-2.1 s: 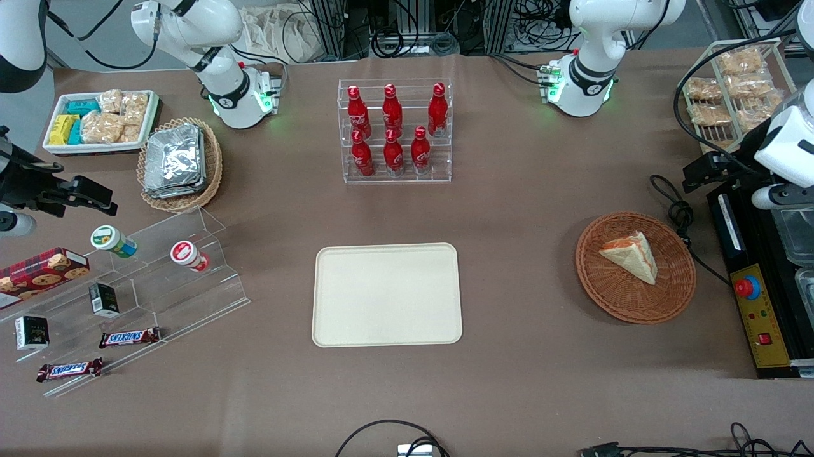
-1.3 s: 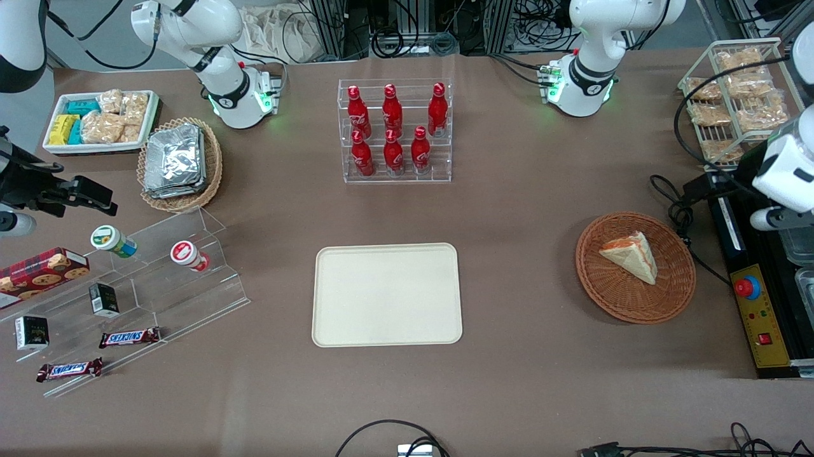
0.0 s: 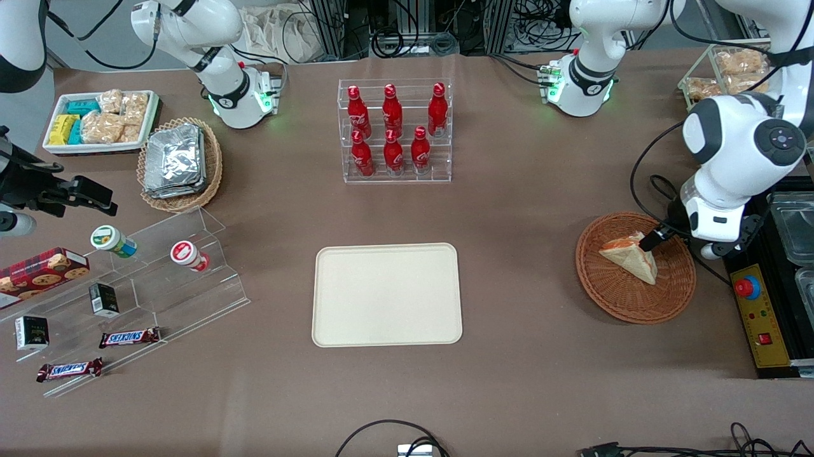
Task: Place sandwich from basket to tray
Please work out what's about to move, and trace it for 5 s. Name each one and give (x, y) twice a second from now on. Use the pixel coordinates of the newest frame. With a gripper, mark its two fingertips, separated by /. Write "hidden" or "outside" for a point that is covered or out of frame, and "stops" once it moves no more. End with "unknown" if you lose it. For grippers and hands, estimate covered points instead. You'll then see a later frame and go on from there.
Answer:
triangular sandwich: (632, 256) (632, 256) (632, 256) (633, 257) (634, 259) (635, 261) (635, 263) (631, 265) (602, 265) (543, 261) (491, 273)
gripper: (643, 248)/(670, 227) (632, 254)/(655, 232) (626, 262)/(647, 241) (622, 265)/(642, 245) (626, 261)/(634, 253) (631, 257)/(637, 252) (636, 253)/(642, 252) (632, 254)/(639, 254) (602, 252)/(610, 253) (542, 247)/(550, 248) (487, 256)/(494, 257)

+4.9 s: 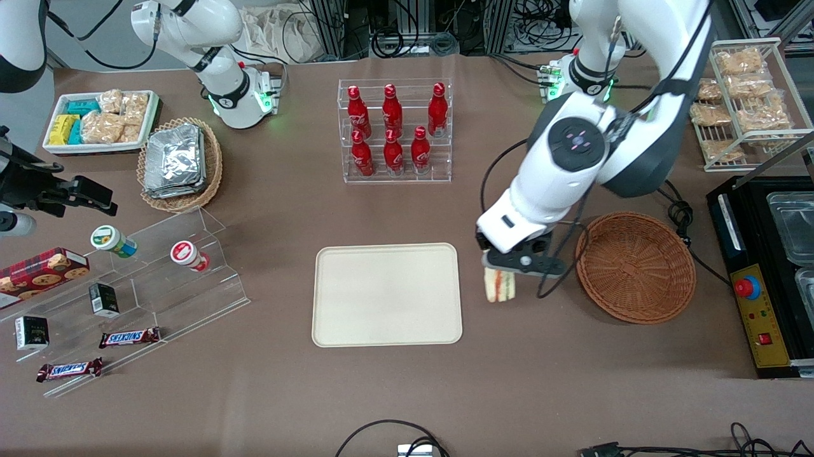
triangular sandwich: (499, 272) (461, 279) (441, 283) (432, 284) stops
gripper: (496, 255)/(504, 256) (455, 264)/(462, 265) (437, 270)/(444, 272) (431, 276)/(438, 277) (428, 277)/(434, 278) (415, 277)/(439, 280) (412, 283)/(447, 286) (461, 297)/(502, 290) (543, 298)/(586, 281) (587, 284)/(632, 268) (624, 266)/(672, 252)

